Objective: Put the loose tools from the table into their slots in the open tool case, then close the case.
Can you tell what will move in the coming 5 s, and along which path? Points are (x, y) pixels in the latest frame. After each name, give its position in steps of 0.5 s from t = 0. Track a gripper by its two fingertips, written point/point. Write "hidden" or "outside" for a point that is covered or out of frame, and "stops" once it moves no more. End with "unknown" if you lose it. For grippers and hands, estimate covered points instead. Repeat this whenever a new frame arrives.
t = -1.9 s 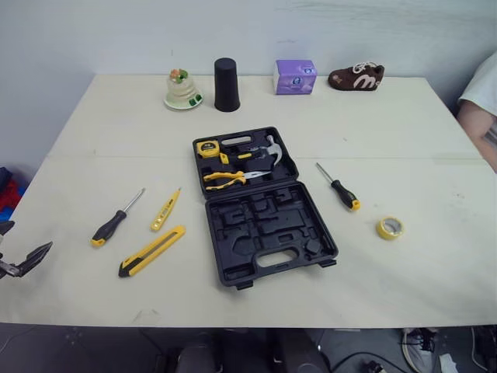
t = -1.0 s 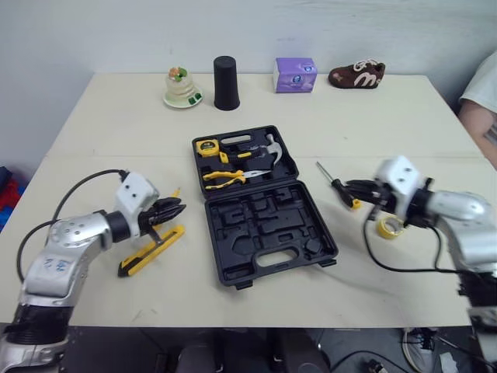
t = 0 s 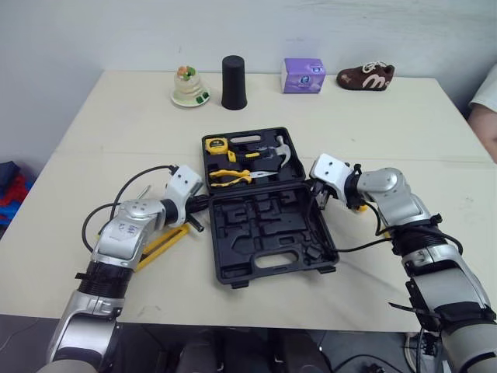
black tool case: (263, 204) (277, 232) (280, 236) (280, 236) (278, 237) (272, 236) (276, 237) (279, 237) stops
black and yellow screwdriver: (123, 215) (129, 212) (127, 214) (127, 214) (125, 214) (120, 218) (125, 213) (170, 218) (243, 229) (269, 225) (269, 229)
yellow tape roll: (396, 232) (403, 238) hidden (400, 234) (399, 234) (393, 231) (397, 234) (400, 236) (402, 238) stops
left gripper: (211, 197)/(213, 201) (224, 213)/(224, 218) (225, 216)/(225, 221) (119, 183)/(141, 214) (34, 206)/(70, 227) (82, 208)/(107, 227) (108, 214)/(121, 225) (161, 220)/(167, 228) (234, 225)/(233, 234) (259, 220)/(257, 228) (259, 224)/(256, 233)
right gripper: (305, 181)/(304, 186) (326, 217)/(326, 221) (329, 223)/(329, 228) (426, 196)/(400, 233) outside (439, 214)/(408, 249) (383, 195)/(357, 238) (369, 199)/(346, 244) (383, 220)/(362, 262) (390, 232)/(369, 274) (390, 229)/(368, 271)

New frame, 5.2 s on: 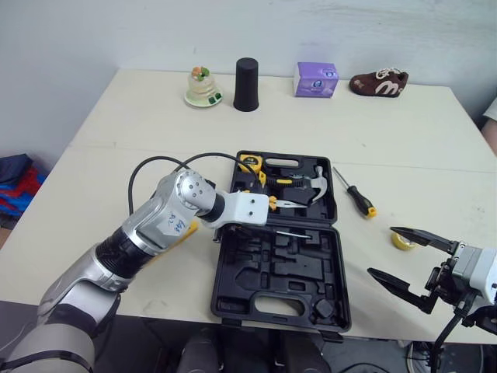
black tool case: (283, 238) (283, 238) (283, 238) (280, 241) (278, 243) stops
black and yellow screwdriver: (269, 231) (267, 231) (266, 232) (263, 237) (261, 238) (259, 239) stops
black and yellow screwdriver: (356, 193) (356, 193) (354, 194) (348, 198) (346, 198) (345, 197) (343, 196) (345, 195) (345, 195) (360, 167) (293, 241)
yellow voltage tester pen: hidden hidden (182, 206) (181, 210) (178, 213) (174, 214) (170, 216) (170, 216) (172, 214) (169, 213) (168, 213)
yellow utility knife: (166, 245) hidden hidden (166, 248) (163, 251) (160, 254) (156, 258) (155, 258) (158, 256) (154, 258) (153, 258)
left gripper: (259, 225)/(256, 235) (266, 226)/(264, 233) (271, 228)/(271, 232) (270, 234)/(268, 239) (220, 221)/(228, 230) (159, 202)/(179, 218) (98, 183)/(129, 205) (212, 179)/(228, 217) (223, 194)/(236, 232) (224, 208)/(228, 256) (213, 227)/(214, 276)
right gripper: (390, 228)/(367, 270) (390, 226)/(367, 268) (390, 226)/(367, 267) (390, 227)/(367, 268) (420, 223)/(393, 256) (459, 216)/(425, 241) (495, 210)/(458, 226) (389, 191)/(360, 206) (353, 197)/(344, 207) (365, 169)/(360, 181) (303, 236)/(302, 250)

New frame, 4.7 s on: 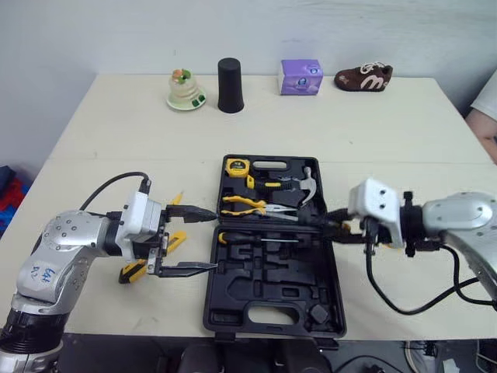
black and yellow screwdriver: (309, 221) (283, 254) (282, 253) (282, 251) (281, 250) (281, 251) stops
yellow tape roll: (397, 236) hidden hidden hidden (389, 232) stops
left gripper: (218, 216)/(218, 266) (210, 235)/(210, 282) (209, 233)/(210, 280) (209, 231)/(210, 278) (208, 230)/(210, 277) (208, 230)/(210, 276) (208, 230)/(210, 275) (170, 215)/(183, 253) (61, 228)/(95, 246) (43, 233)/(81, 244) (106, 216)/(137, 230)
right gripper: (322, 216)/(321, 234) (290, 249)/(290, 260) (286, 250)/(285, 259) (282, 251)/(280, 258) (279, 251)/(276, 257) (278, 249)/(275, 255) (276, 248)/(274, 254) (337, 226)/(329, 240) outside outside outside

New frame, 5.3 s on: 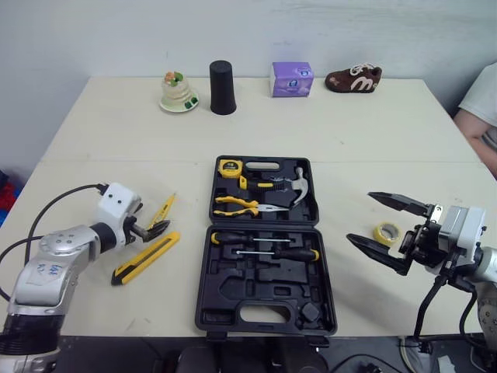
yellow voltage tester pen: (161, 215) (163, 208) (200, 216) (248, 246) (245, 260) stops
yellow utility knife: (146, 259) (147, 256) (149, 254) (150, 254) (149, 254) (149, 254) (149, 254) (149, 254) (151, 254) (154, 253) (149, 256)
left gripper: (144, 205)/(170, 221) (153, 206)/(171, 216) (194, 213)/(198, 224) (241, 236)/(240, 254) (240, 252)/(239, 266) (239, 251)/(238, 265) (239, 251)/(238, 266) (250, 242)/(248, 259) (252, 243)/(251, 258) (249, 251)/(248, 260) (187, 212)/(198, 230)
right gripper: (368, 194)/(346, 235) (347, 197)/(328, 243) (349, 209)/(333, 256) (350, 232)/(339, 280) (352, 239)/(339, 288) (352, 236)/(339, 285) (353, 234)/(340, 282) (351, 233)/(339, 281) (355, 232)/(342, 279) (362, 231)/(348, 276) (445, 225)/(417, 261)

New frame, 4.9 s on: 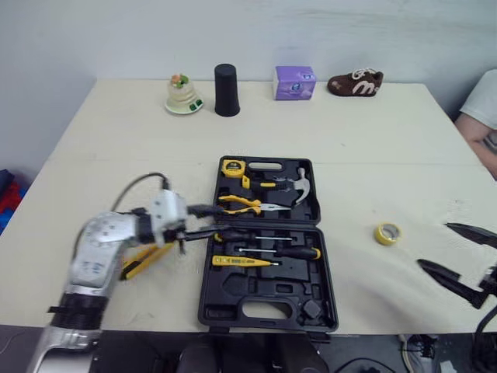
yellow utility knife: (151, 255) (144, 259) (143, 261) (141, 264) (151, 257) (180, 254) (261, 280) (265, 291) stops
yellow tape roll: (388, 234) (384, 232) (378, 229) (382, 235) (388, 238) stops
left gripper: (225, 209)/(229, 227) (35, 225)/(72, 241) (50, 213)/(85, 234) (119, 243)/(136, 273) (136, 247)/(153, 272) (174, 250)/(181, 266) (249, 270)/(249, 293) (249, 287)/(251, 302) (250, 279)/(251, 303) (260, 270)/(258, 301) (261, 289)/(259, 294)
right gripper: (445, 225)/(417, 261) outside outside (391, 202)/(369, 244) (341, 225)/(331, 274) (353, 240)/(342, 288) (370, 254)/(357, 304) (375, 260)/(360, 311) (373, 254)/(356, 304) (370, 254)/(353, 303) (371, 259)/(354, 307)

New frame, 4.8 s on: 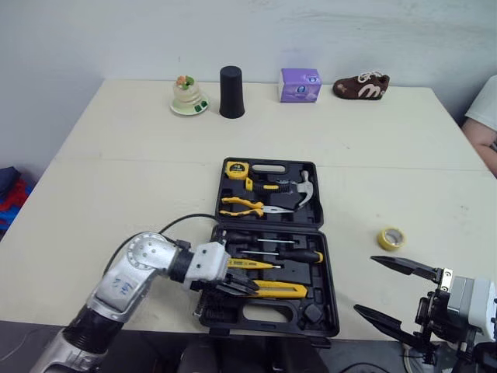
yellow tape roll: (391, 239) (389, 238) (391, 239) (391, 240) (391, 239) (392, 240) (393, 239) (387, 238) (379, 237) (363, 252) (340, 278)
left gripper: (259, 287)/(257, 293) (264, 291)/(262, 296) (268, 285)/(265, 290) (156, 215)/(176, 234) (115, 192)/(144, 211) (174, 195)/(193, 226) (237, 206)/(246, 252) (250, 214)/(257, 266) (252, 219)/(257, 273) (252, 229)/(254, 284) (249, 243)/(248, 299)
right gripper: (370, 257)/(353, 306) (372, 261)/(354, 309) (394, 259)/(370, 301) outside outside (428, 218)/(407, 252) (410, 228)/(396, 262) (392, 234)/(384, 262) (380, 234)/(375, 252) (363, 249)/(360, 264) (341, 273)/(340, 291)

